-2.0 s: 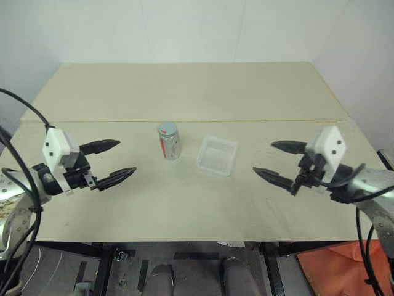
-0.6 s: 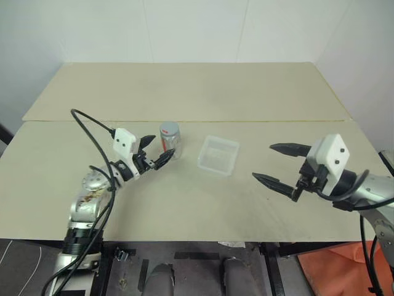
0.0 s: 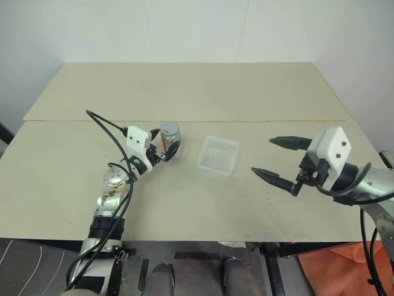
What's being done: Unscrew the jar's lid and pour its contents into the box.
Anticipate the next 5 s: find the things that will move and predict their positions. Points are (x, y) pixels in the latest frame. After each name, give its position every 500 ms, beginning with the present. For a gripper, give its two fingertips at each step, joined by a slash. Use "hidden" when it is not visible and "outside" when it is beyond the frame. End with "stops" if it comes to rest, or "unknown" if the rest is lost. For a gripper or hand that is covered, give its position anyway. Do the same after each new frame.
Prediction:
silver jar with red stripe: (171, 142) (171, 140) (182, 141) (194, 142) (197, 153) (200, 165) (197, 161) (189, 150) (195, 148) (194, 147) (186, 147)
grey lid with red arrow: (169, 129) (169, 126) (181, 125) (193, 125) (197, 136) (201, 150) (197, 145) (188, 133) (195, 131) (194, 131) (186, 130)
left gripper: (160, 129)/(180, 141) (161, 131)/(179, 137) (178, 131)/(189, 142) (195, 131)/(199, 148) (199, 141)/(204, 159) (201, 152)/(207, 173) (198, 147)/(202, 168) (190, 139)/(197, 155) (196, 137)/(202, 154) (195, 136)/(201, 154) (188, 137)/(194, 153)
right gripper: (268, 141)/(251, 168) (267, 140)/(250, 168) (233, 125)/(217, 154) (198, 110)/(184, 140) (191, 122)/(187, 150) (186, 138)/(193, 166) (187, 127)/(192, 164) (211, 111)/(200, 144) (187, 110)/(172, 138) (188, 111)/(174, 139) (240, 94)/(222, 115)

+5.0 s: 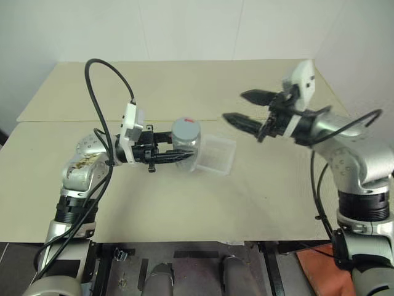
silver jar with red stripe: (186, 147) (190, 145) (197, 144) (197, 143) (193, 144) (194, 145) (197, 146) (195, 147) (190, 143) (183, 134) (189, 114)
grey lid with red arrow: (186, 130) (189, 128) (196, 127) (197, 126) (192, 127) (193, 127) (196, 128) (196, 127) (214, 133) (254, 160) (265, 168)
left gripper: (188, 137)/(194, 153) (191, 135)/(199, 150) (198, 134)/(205, 149) (198, 134)/(205, 149) (194, 135)/(201, 150) (195, 136)/(202, 151) (198, 136)/(204, 152) (196, 138)/(203, 154) (192, 135)/(200, 150) (184, 126)/(193, 138) (190, 102)/(197, 115)
right gripper: (240, 94)/(222, 115) (230, 101)/(215, 128) (201, 103)/(187, 132) (196, 105)/(182, 133) (212, 106)/(198, 134) (211, 107)/(198, 136) (196, 110)/(185, 142) (193, 111)/(182, 136) (210, 122)/(201, 137) (253, 153)/(242, 158) (258, 152)/(242, 166)

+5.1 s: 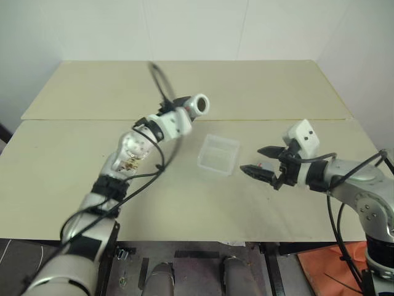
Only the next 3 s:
silver jar with red stripe: (191, 110) (223, 124) (218, 111) (188, 105) (170, 113) (170, 126) (170, 139)
left gripper: (191, 97)/(198, 110) (229, 125)/(235, 126) (221, 111)/(228, 108) (185, 102)/(196, 103) (161, 110)/(177, 118) (155, 126)/(173, 137) (149, 142)/(169, 156)
right gripper: (257, 150)/(239, 167) (250, 146)/(235, 168) (249, 144)/(234, 166) (256, 134)/(239, 157) (258, 130)/(241, 154) (256, 134)/(239, 157) (254, 138)/(237, 161)

